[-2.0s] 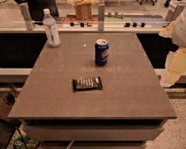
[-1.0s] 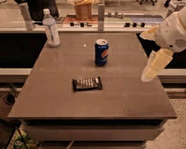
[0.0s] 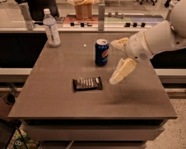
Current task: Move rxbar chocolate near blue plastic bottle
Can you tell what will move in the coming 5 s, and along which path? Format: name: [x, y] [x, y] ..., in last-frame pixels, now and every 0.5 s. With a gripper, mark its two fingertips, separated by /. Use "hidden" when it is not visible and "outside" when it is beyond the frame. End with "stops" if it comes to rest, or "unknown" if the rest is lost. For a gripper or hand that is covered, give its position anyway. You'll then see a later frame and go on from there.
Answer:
black rxbar chocolate bar: [87, 84] [87, 84] [87, 84] [87, 84] [87, 84] [87, 85] [85, 87] stops
robot gripper: [112, 82]/[112, 43] [102, 84]/[103, 47] [95, 88]/[96, 52] [95, 96]/[96, 60] [95, 101]/[95, 66] [94, 101]/[92, 72] [92, 99]/[90, 80] [90, 96]/[90, 82] [90, 94]/[90, 83] stops

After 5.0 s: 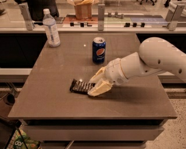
black rxbar chocolate bar: [85, 88] [85, 88] [85, 88] [94, 76] [99, 68] [101, 62] [98, 56] [93, 45] [87, 33] [81, 26] [78, 24]
robot gripper: [90, 93]/[90, 82] [90, 93]/[90, 82] [90, 93]/[90, 82] [97, 76]/[97, 71] [102, 65]/[101, 63] [103, 58]/[102, 56] [100, 51]/[100, 49] [93, 39]/[92, 37] [85, 28]/[85, 26] [79, 20]/[78, 18] [78, 18]/[77, 16]

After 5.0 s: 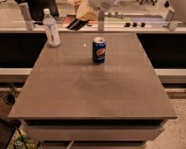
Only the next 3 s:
black rxbar chocolate bar: [78, 24] [74, 23] [71, 23] [68, 24] [66, 25] [64, 26] [63, 26]
robot gripper: [78, 18]/[77, 16] [74, 18]/[73, 17] [71, 19]/[70, 17] [68, 20]/[67, 18] [65, 21]/[65, 19] [63, 22]/[63, 21] [63, 23]/[62, 21]

